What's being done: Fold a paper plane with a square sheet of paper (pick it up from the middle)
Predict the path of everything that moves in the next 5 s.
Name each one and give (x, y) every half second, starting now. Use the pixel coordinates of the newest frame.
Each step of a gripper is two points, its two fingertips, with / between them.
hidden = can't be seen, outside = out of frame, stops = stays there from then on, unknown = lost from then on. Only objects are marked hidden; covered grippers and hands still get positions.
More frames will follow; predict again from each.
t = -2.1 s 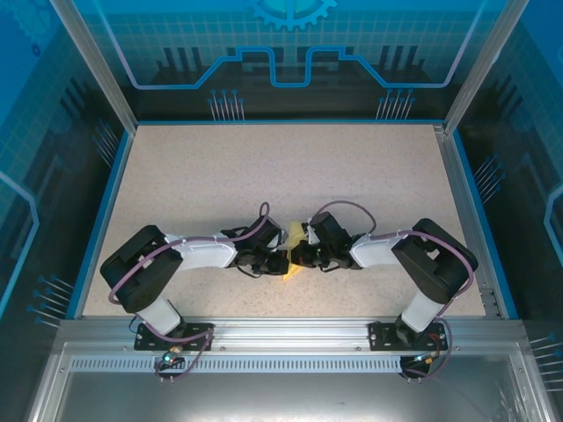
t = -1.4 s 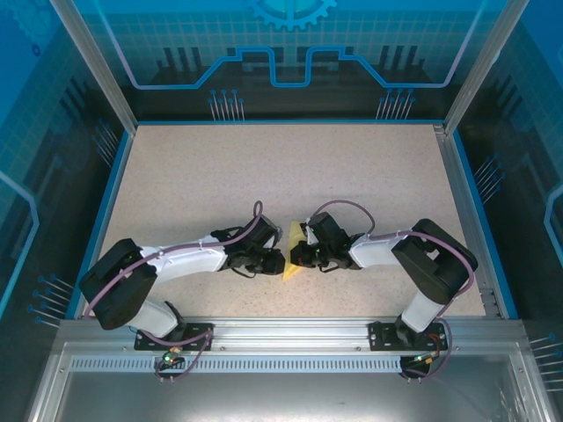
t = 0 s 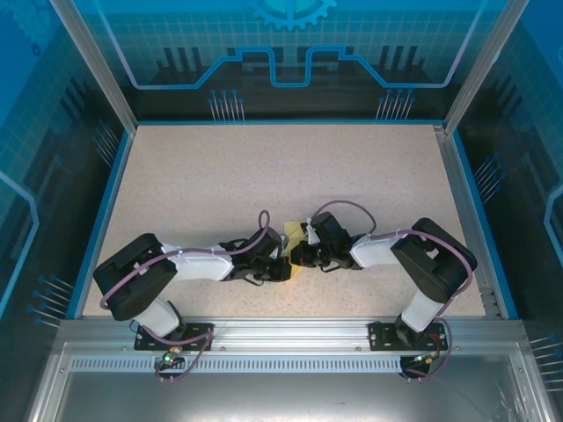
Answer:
folded yellow paper: (298, 246) (298, 246) (298, 246) (299, 246) (300, 246) (302, 246) (306, 239) (310, 231) stops
robot's left gripper: (288, 275)/(289, 275) (288, 281)/(289, 281) (283, 290)/(284, 290) (287, 271)/(288, 271) (290, 276)/(290, 276) (289, 276)/(290, 276) (288, 275)/(288, 275) (284, 276)/(284, 276) (279, 258)/(287, 260) (292, 240)/(302, 241) (294, 239)/(302, 240)
robot's right gripper: (292, 259)/(292, 259) (292, 260)/(292, 260) (292, 260)/(292, 260) (292, 259)/(292, 259) (295, 258)/(295, 258) (293, 244)/(293, 244) (292, 240)/(292, 240) (301, 225)/(301, 225) (302, 219)/(304, 219) (310, 230)/(317, 232) (305, 227)/(312, 230)

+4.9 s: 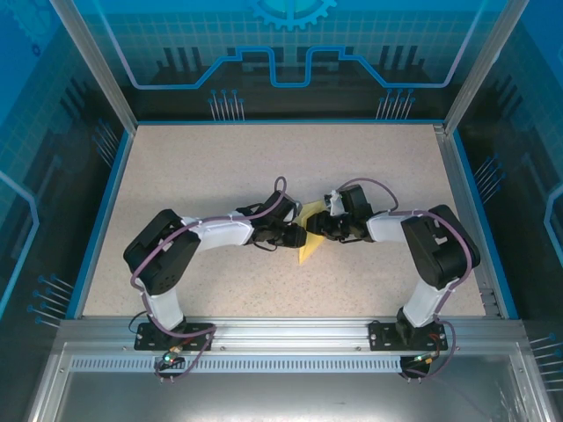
folded yellow paper: (311, 229) (309, 227) (309, 219) (308, 205) (308, 197) (309, 194) (310, 195) (310, 196) (305, 195) (282, 187) (262, 193)
robot's left gripper: (294, 239)/(302, 240) (291, 236)/(300, 237) (281, 231)/(296, 233) (274, 241)/(291, 242) (284, 235)/(298, 227) (293, 232)/(304, 220) (296, 225)/(301, 219) (298, 223)/(301, 221) (294, 222)/(295, 222) (264, 207)/(265, 207) (253, 218)/(253, 218)
robot's right gripper: (306, 228)/(313, 230) (305, 227)/(307, 228) (303, 214)/(303, 214) (304, 204)/(304, 204) (304, 198)/(304, 198) (307, 191)/(307, 191) (308, 194)/(308, 194) (308, 196)/(308, 196) (307, 196)/(311, 199) (319, 199)/(328, 204) (325, 202)/(336, 206)

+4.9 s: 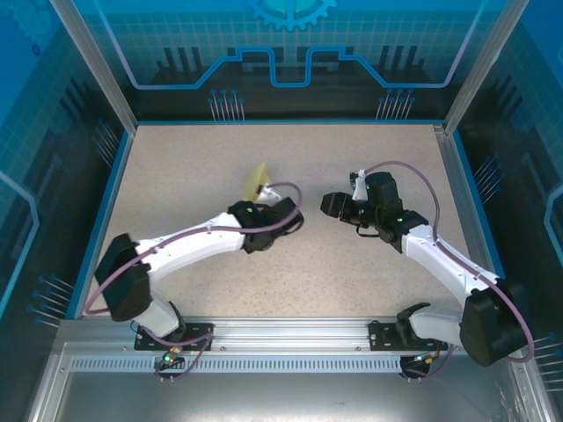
folded yellow paper: (257, 187) (283, 214) (296, 227) (299, 232) (301, 236) (301, 236) (302, 236) (311, 236) (320, 236) stops
robot's left gripper: (244, 213)/(245, 213) (276, 238)/(276, 240) (287, 251)/(290, 262) (291, 247)/(303, 267) (250, 235)/(270, 242) (237, 240)/(257, 240) (240, 242)/(260, 242) (244, 245)/(263, 244) (256, 247)/(275, 246) (285, 240)/(301, 239) (299, 239)/(313, 236)
robot's right gripper: (322, 203)/(333, 207) (329, 201)/(340, 206) (325, 205)/(335, 210) (320, 208)/(330, 212) (294, 236)/(302, 237) (275, 250)/(281, 249) (289, 253)/(293, 252) (303, 260)/(306, 260) (311, 258)/(312, 258) stops

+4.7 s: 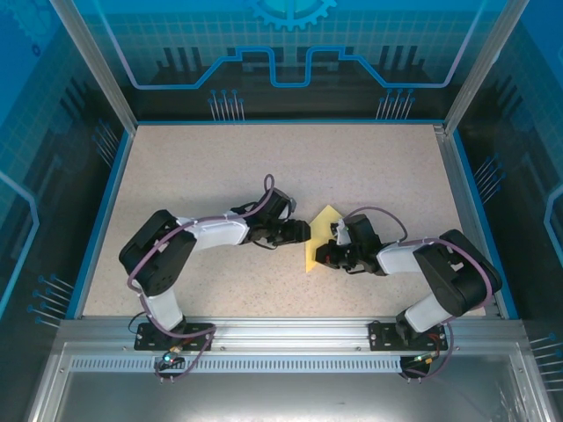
folded yellow paper: (324, 236) (324, 236) (324, 236) (321, 236) (315, 236) (311, 239) stops
robot's left gripper: (293, 239)/(308, 237) (302, 240)/(314, 237) (308, 238)/(313, 236) (307, 240)/(308, 240) (302, 235)/(303, 235) (297, 243)/(298, 243) (298, 243)/(300, 243) (296, 243)/(305, 243) (296, 249)/(303, 249) (296, 253)/(298, 253) (294, 254)/(297, 254)

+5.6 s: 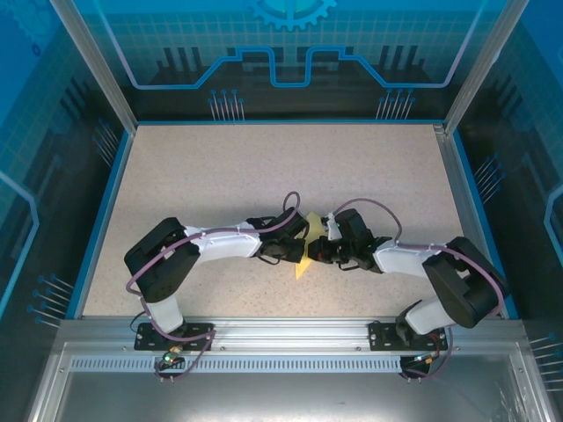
robot's left gripper: (295, 253)/(298, 254) (294, 252)/(297, 253) (294, 251)/(297, 252) (300, 249)/(303, 250) (304, 252)/(306, 253) (304, 253)/(308, 254) (304, 250)/(308, 252) (304, 252)/(304, 252) (303, 255)/(303, 255) (307, 254)/(308, 254) (309, 254)/(309, 255)

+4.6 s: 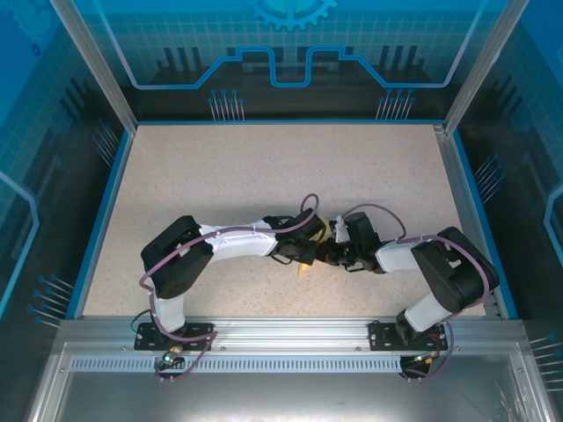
robot's left gripper: (308, 255)/(308, 255) (309, 254)/(309, 254) (310, 253)/(310, 253) (310, 253)/(310, 253) (310, 253)/(310, 253) (310, 253)/(310, 253) (306, 252)/(313, 254) (299, 257)/(306, 259) (295, 262)/(299, 264) (295, 262)/(296, 263) (294, 262)/(300, 266)
robot's right gripper: (314, 254)/(314, 254) (315, 254)/(315, 254) (319, 249)/(319, 249) (320, 244)/(323, 245) (316, 238)/(320, 240) (318, 239)/(318, 240) stops

